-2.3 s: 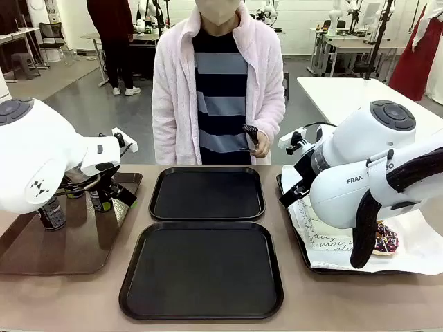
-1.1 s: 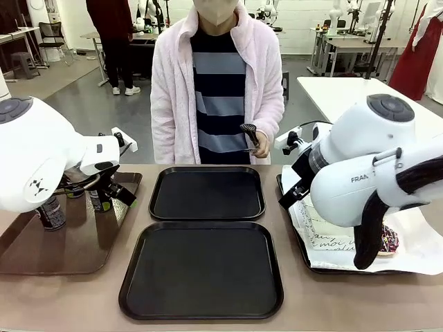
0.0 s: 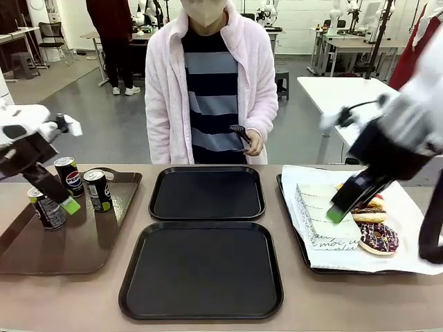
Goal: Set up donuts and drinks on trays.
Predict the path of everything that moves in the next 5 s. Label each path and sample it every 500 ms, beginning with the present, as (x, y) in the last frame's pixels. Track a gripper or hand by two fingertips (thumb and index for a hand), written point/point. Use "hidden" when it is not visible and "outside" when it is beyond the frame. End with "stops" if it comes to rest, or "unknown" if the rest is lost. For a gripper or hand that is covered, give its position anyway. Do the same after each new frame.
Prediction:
metal tongs: (242, 139) (254, 138) (257, 138) (266, 139) (315, 144) (384, 152) (386, 160) (363, 141) (317, 141) (272, 141) (247, 138)
yellow-iced donut: (354, 191) (354, 191) (354, 191) (354, 191) (354, 191) (354, 191) (352, 190) (356, 145) (300, 145) (243, 146) (207, 152)
white paper box with script: (318, 196) (318, 196) (318, 196) (318, 196) (318, 196) (318, 196) (318, 196) (318, 196) (275, 184) (231, 172) (205, 169)
hand on the left: outside outside outside outside outside outside (175, 155)/(170, 156) (271, 165)/(267, 174) (241, 160)/(238, 170) (210, 155)/(208, 166) (191, 155)/(189, 166)
hand on the right: (248, 142)/(244, 152) (259, 142)/(257, 153) (262, 143)/(259, 154) (272, 143)/(270, 153) (317, 144)/(323, 154) (379, 147)/(396, 156) (382, 154)/(394, 165) (361, 138)/(372, 146) (321, 137)/(326, 145) (280, 136)/(280, 143) (257, 136)/(254, 145)
robot's left gripper: (75, 211)/(60, 196) (45, 167)/(41, 184) (6, 153)/(9, 182) outside outside outside outside (1, 159)/outside (15, 155)/outside (46, 180)/(15, 176) (44, 182)/(12, 177)
robot's right gripper: (357, 208)/(330, 226) outside outside outside outside outside stops

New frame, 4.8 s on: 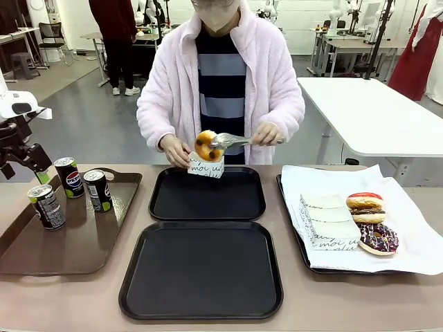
black Pepsi can: (47, 207) (47, 207) (47, 207) (47, 207) (47, 207) (43, 202) (31, 192) (22, 186) (19, 187) (45, 187) (94, 203)
metal tongs: (245, 140) (250, 134) (264, 136) (264, 136) (251, 138) (243, 139) (245, 139) (264, 137) (289, 136) (303, 139) (338, 151)
yellow-iced donut: (209, 146) (204, 161) (216, 208) (233, 267) (237, 279) stops
white paper box with script: (206, 165) (205, 174) (219, 222) (235, 275) (239, 286) stops
white paper box with script: (323, 207) (323, 207) (323, 207) (323, 207) (323, 207) (323, 207) (323, 207) (323, 207) (323, 207) (290, 192) (225, 165)
hand on the left: (192, 152)/(190, 163) (189, 159)/(188, 171) (195, 196)/(194, 210) (204, 228)/(198, 240) (181, 188)/(175, 194) (164, 154)/(158, 155) (166, 153)/(161, 154) (212, 167)/(212, 168) (285, 190)/(292, 191) (272, 185)/(275, 192) (211, 158)/(209, 173)
hand on the right: (255, 136)/(253, 142) (259, 138)/(257, 149) (264, 141)/(258, 153) (262, 141)/(257, 152) (253, 143)/(247, 156) (247, 145)/(240, 158) (250, 144)/(244, 158) (264, 141)/(261, 155) (283, 137)/(283, 151) (297, 138)/(300, 151) (333, 145)/(345, 155)
robot's left gripper: (44, 182)/(12, 177) (45, 182)/(13, 177) (46, 188)/(15, 183) (53, 197)/(21, 193) (54, 205)/(33, 202) (54, 203)/(35, 201) (46, 191)/(26, 189) (21, 173)/outside (26, 178)/(3, 176) (53, 179)/(32, 176) (99, 198)/(81, 190)

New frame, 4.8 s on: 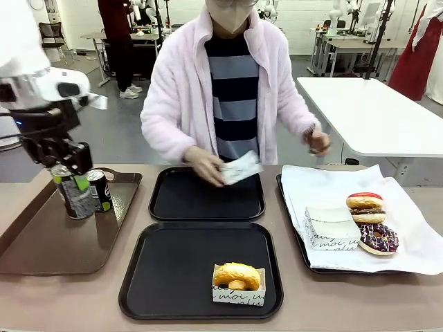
black Pepsi can: (73, 192) (124, 221) (156, 243) (161, 251) stops
metal tongs: (315, 142) (374, 163) (397, 167) (378, 159) (308, 143) (250, 137) (248, 139) (266, 133) (262, 133) (254, 135) (248, 136)
red-iced donut: (365, 202) (365, 202) (363, 201) (354, 183) (280, 150) (212, 142) (209, 154) (220, 171) (231, 188) (235, 194) (235, 194)
white paper box with script: (241, 168) (200, 160) (201, 156) (206, 158) (210, 160) (212, 160) (212, 165) (223, 182) (233, 195) (237, 201) (237, 201)
hand on the left: (226, 165)/(224, 181) (188, 148)/(187, 161) (188, 144)/(186, 155) (193, 147)/(192, 160) (198, 147)/(197, 159) (199, 144)/(198, 156) (199, 147)/(198, 159) (205, 164)/(207, 176) (201, 161)/(202, 171) (187, 153)/(187, 160) (173, 147)/(174, 152)
hand on the right: (309, 140)/(316, 152) (369, 152)/(390, 158) (390, 160)/(406, 170) (378, 149)/(391, 154) (312, 133)/(317, 139) (260, 133)/(256, 139) (259, 137)/(255, 145) (268, 139)/(264, 149) (265, 139)/(260, 150) (257, 140)/(251, 151) (251, 141)/(244, 153)
robot's left gripper: (79, 185)/(59, 180) (132, 218)/(115, 208) (164, 243)/(149, 231) (170, 253)/(155, 239) (173, 255)/(151, 233) (157, 237)/(133, 216) (102, 213)/(76, 195) (88, 212)/(61, 196) (94, 202)/(66, 191) (116, 175)/(88, 170) (114, 172)/(86, 165)

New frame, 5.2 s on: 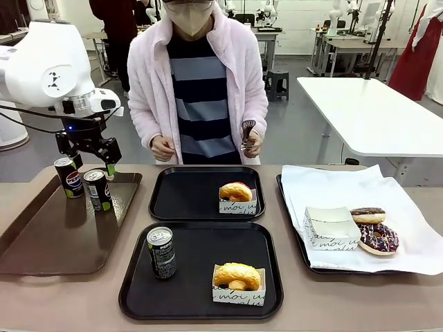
black Pepsi can: (98, 190) (98, 190) (98, 190) (98, 190) (98, 190) (98, 191) (95, 190) (86, 179) (94, 175) (126, 168) (129, 174)
metal tongs: (248, 136) (265, 134) (285, 134) (297, 136) (309, 139) (355, 158) (391, 184) (372, 175) (294, 138) (243, 130) (247, 128)
chocolate-iced donut: (368, 215) (368, 215) (368, 215) (368, 215) (368, 215) (368, 215) (367, 214) (347, 197) (265, 146) (208, 140) (212, 159)
white paper box with script: (330, 221) (330, 221) (330, 221) (282, 192) (234, 162) (188, 156) (194, 155) (200, 156) (207, 157) (209, 155) (216, 169)
hand on the left: (173, 147)/(174, 152) (193, 147)/(192, 152) (284, 165)/(281, 174) (249, 156)/(248, 165) (213, 146)/(214, 156) (174, 142)/(174, 153) (181, 142)/(181, 153) (187, 142)/(187, 154) (192, 143)/(194, 155) (194, 141)/(195, 153) (197, 147)/(198, 158)
hand on the right: (251, 141)/(244, 153) (263, 140)/(259, 152) (278, 136)/(278, 149) (291, 137)/(295, 150) (304, 138)/(311, 151) (350, 151)/(370, 162) (389, 172)/(411, 178) (375, 167)/(390, 173) (303, 132)/(306, 138) (256, 127)/(252, 135) (260, 128)/(258, 138)
robot's left gripper: (110, 174)/(80, 168) (109, 179)/(79, 175) (113, 182)/(83, 181) (111, 186)/(82, 185) (102, 191)/(95, 191) (99, 191)/(98, 191) (108, 191)/(89, 190) (95, 180)/(75, 176) (98, 180)/(78, 175) (139, 168)/(120, 162) (158, 177)/(141, 172)

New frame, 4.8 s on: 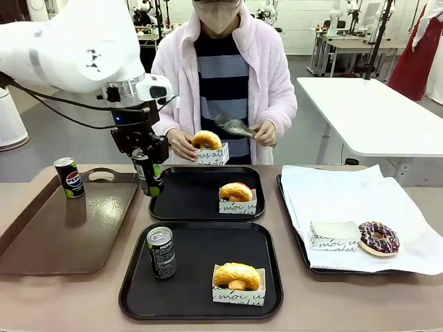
black Pepsi can: (148, 172) (101, 177) (55, 183) (36, 185) (36, 185) (55, 180) (87, 171) (117, 163) (139, 156) (122, 168) (102, 179)
metal tongs: (241, 129) (256, 126) (271, 123) (264, 125) (255, 126) (262, 126) (275, 125) (287, 127) (293, 140) (330, 170) (359, 195)
chocolate-iced donut: (206, 144) (221, 181) (236, 218) (242, 233) stops
white paper box with script: (211, 154) (224, 190) (236, 226) (241, 240) stops
white paper box with script: (334, 236) (334, 236) (334, 236) (334, 236) (334, 236) (334, 236) (334, 236) (324, 227) (270, 185) (210, 160) (186, 152)
hand on the left: (195, 140)/(196, 151) (200, 157)/(200, 168) (204, 173)/(204, 184) (185, 161)/(184, 168) (173, 146)/(172, 152) (210, 164)/(212, 171) (269, 196)/(275, 203) (306, 214)/(315, 224) (256, 181)/(262, 193) (197, 154)/(199, 167) (175, 143)/(174, 155)
hand on the right: (257, 129)/(255, 138) (264, 128)/(263, 138) (271, 127)/(270, 138) (263, 131)/(261, 142) (256, 133)/(252, 144) (261, 131)/(258, 142) (269, 128)/(268, 140) (278, 128)/(279, 139) (286, 137)/(291, 148) (317, 159)/(330, 165) (342, 181)/(360, 186)
robot's left gripper: (157, 174)/(140, 168) (109, 179)/(93, 172) (45, 184)/(28, 176) (45, 188)/(29, 180) (45, 188)/(29, 180) (69, 180)/(53, 171) (110, 166)/(95, 157) (121, 168)/(106, 159) (140, 161)/(124, 154) (149, 162)/(134, 156) (99, 186)/(86, 175)

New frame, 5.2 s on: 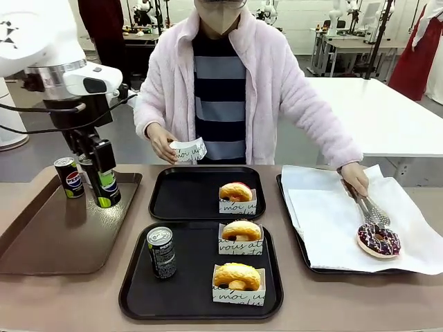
black Pepsi can: (100, 181) (124, 168) (143, 159) (143, 167) (134, 174) (109, 181) (123, 177) (147, 171) (167, 174) (177, 181) (179, 185)
metal tongs: (363, 201) (303, 156) (255, 120) (257, 121) (277, 123) (268, 122) (263, 122) (260, 121) (266, 122) (275, 123) (274, 124)
dark donut with sprinkles: (379, 241) (287, 175) (213, 126) (213, 150) (233, 174) stops
white paper box with script: (188, 150) (198, 147) (207, 147) (215, 158) (234, 179) stops
hand on the left: (178, 141)/(176, 154) (186, 139)/(188, 150) (194, 138)/(197, 149) (200, 148)/(204, 158) (215, 165)/(217, 175) (201, 154)/(197, 158) outside outside outside outside outside
hand on the right: (347, 187)/(364, 194) (303, 150)/(310, 157) (267, 121)/(266, 129) (269, 125)/(267, 133) (281, 128)/(280, 140) (268, 130)/(266, 142) (257, 131)/(255, 143) (254, 130)/(253, 142) (259, 130)/(258, 143) (267, 132)/(265, 144) (267, 133)/(264, 145)
robot's left gripper: (106, 184)/(93, 174) (138, 164)/(123, 157) (152, 160)/(137, 154) (151, 169)/(137, 164) (145, 175)/(131, 170) (111, 183)/(97, 176) (130, 180)/(117, 172) (156, 173)/(142, 166) (176, 177)/(162, 171) (185, 185)/(172, 179) (187, 186)/(171, 179)

